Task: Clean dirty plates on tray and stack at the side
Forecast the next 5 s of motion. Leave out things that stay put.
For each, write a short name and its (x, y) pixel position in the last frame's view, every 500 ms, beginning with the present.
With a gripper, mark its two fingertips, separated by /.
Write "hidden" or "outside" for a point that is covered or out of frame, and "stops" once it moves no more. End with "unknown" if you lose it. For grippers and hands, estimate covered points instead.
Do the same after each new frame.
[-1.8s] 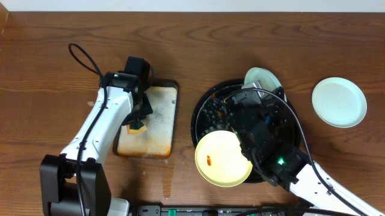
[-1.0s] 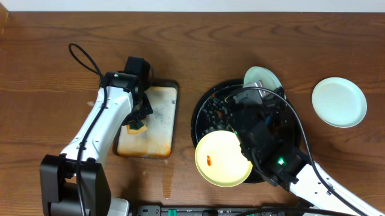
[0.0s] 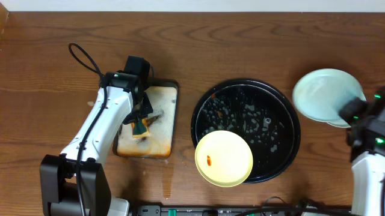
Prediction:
pale green plate: (327, 95) (333, 98) (339, 101) stops
yellow plate: (224, 158) (224, 158) (224, 158) (224, 157) (224, 156) (238, 131) (242, 124) stops
robot's left gripper: (132, 117)/(138, 115) (132, 117)/(139, 115) (134, 118)/(141, 116) (138, 118)/(148, 115) (138, 118)/(149, 115) (138, 118)/(150, 115) (137, 118)/(151, 115) (137, 118)/(151, 115) (137, 118)/(151, 115) (136, 121)/(149, 118) (142, 124)/(143, 124)
robot's right gripper: (359, 106)/(359, 106) (369, 112)/(371, 115) (308, 98)/(316, 106) (244, 145)/(258, 143) (247, 149)/(247, 149) (267, 124)/(267, 124) (270, 121)/(271, 121) (269, 126)/(277, 127) (266, 121)/(272, 122) stops

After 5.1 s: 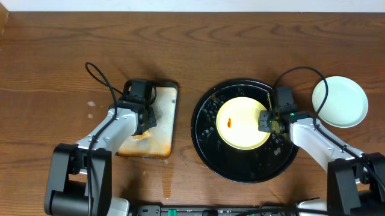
green and yellow sponge: (140, 130) (143, 133) (147, 133) (150, 130) (152, 129) (148, 133) (147, 133) (147, 133) (148, 126) (166, 106) (205, 99)
robot's left gripper: (142, 124)/(143, 124) (146, 121)/(153, 120) (141, 133)/(148, 131) (147, 131)/(148, 131) (147, 120)/(153, 119) (145, 128)/(152, 127) (141, 124)/(149, 121) (141, 128)/(152, 124) (147, 129)/(148, 129) (165, 94)/(167, 94) (213, 91)/(214, 91)
robot's right gripper: (265, 121)/(272, 122) (265, 121)/(272, 122) (265, 121)/(272, 122) (265, 121)/(272, 122) (265, 121)/(272, 122) (265, 121)/(272, 122) (265, 121)/(272, 122) (265, 121)/(271, 122) (265, 121)/(271, 122) (265, 121)/(268, 121) (264, 119)/(264, 119)

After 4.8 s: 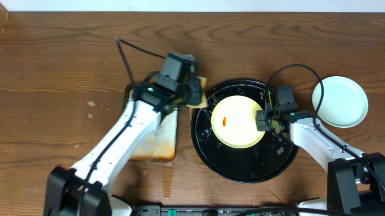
yellow plate: (238, 122) (238, 122) (238, 122) (238, 122) (237, 121) (242, 118) (244, 115) (249, 111) (254, 106) (254, 106) (248, 110)
green and yellow sponge: (197, 93) (220, 111) (229, 123) (218, 121) (203, 112) (161, 102) (140, 122) stops
robot's left gripper: (195, 87)/(197, 87) (238, 109)/(239, 109) (239, 119)/(240, 119) (218, 116)/(220, 116) (207, 104)/(209, 104) (156, 90)/(158, 90) (137, 114)/(138, 113) (139, 114)/(141, 114) stops
robot's right gripper: (264, 118)/(264, 118) (264, 119)/(264, 119) (264, 119)/(264, 119) (263, 120)/(263, 120) (263, 120)/(263, 120) (269, 110)/(269, 110) (267, 105)/(267, 105) (265, 104)/(265, 104) (266, 103)/(266, 103) (266, 103)/(266, 103) (263, 107)/(263, 107)

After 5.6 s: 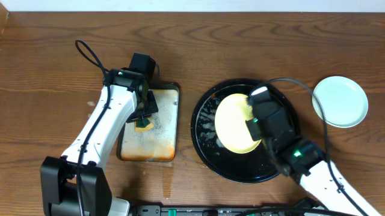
green and yellow sponge: (143, 123) (148, 122) (152, 122) (154, 122) (155, 121) (179, 116) (174, 121) (160, 129) (163, 121) (176, 117) (221, 105)
robot's left gripper: (140, 115)/(143, 114) (142, 114)/(145, 113) (153, 112)/(156, 112) (153, 112)/(156, 112) (153, 112)/(157, 112) (181, 104)/(185, 104) (158, 113)/(160, 113) (163, 126)/(165, 125) (163, 112)/(165, 112) (171, 111)/(172, 111) (225, 94)/(227, 94)
robot's right gripper: (261, 108)/(261, 108) (274, 105)/(274, 105) (275, 114)/(275, 114) (295, 98)/(295, 98) (272, 117)/(278, 117) (271, 120)/(271, 120) stops

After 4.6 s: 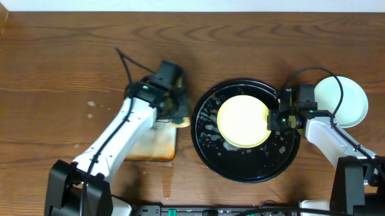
yellow plate: (244, 121) (241, 121) (240, 121) (239, 121) (238, 121) (238, 121) (239, 121) (239, 121) (239, 121) (240, 118) (244, 109)
green and yellow sponge: (180, 117) (232, 103) (244, 118) (242, 125) (226, 125) (210, 116) (172, 109) (148, 120) (149, 126) stops
robot's left gripper: (181, 108)/(182, 108) (234, 98)/(236, 98) (250, 118)/(251, 118) (253, 124)/(254, 124) (227, 119)/(228, 119) (208, 109)/(209, 109) (165, 93)/(167, 92) (142, 114)/(143, 114) (143, 113)/(156, 111) (133, 108)/(158, 104) (132, 108)/(158, 104)
robot's right gripper: (270, 120)/(270, 120) (267, 120)/(267, 120) (266, 120)/(266, 120) (266, 120)/(266, 120) (264, 121)/(264, 121) (264, 122)/(264, 122) (275, 110)/(275, 110) (264, 121)/(269, 120) (260, 121)/(267, 121) (266, 116)/(266, 116) (270, 101)/(270, 101)

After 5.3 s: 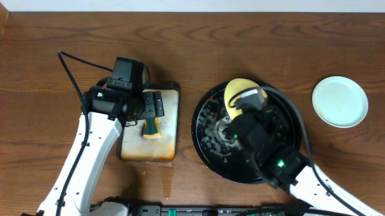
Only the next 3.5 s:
yellow plate: (247, 104) (248, 107) (250, 110) (251, 112) (251, 112) (251, 112) (251, 105) (268, 96)
robot's right gripper: (268, 99)/(268, 99) (260, 104)/(260, 104) (260, 105)/(260, 105) (260, 105)/(260, 105) (260, 105)/(260, 105) (260, 104)/(260, 104) (261, 104)/(261, 104) (294, 92)/(294, 92)

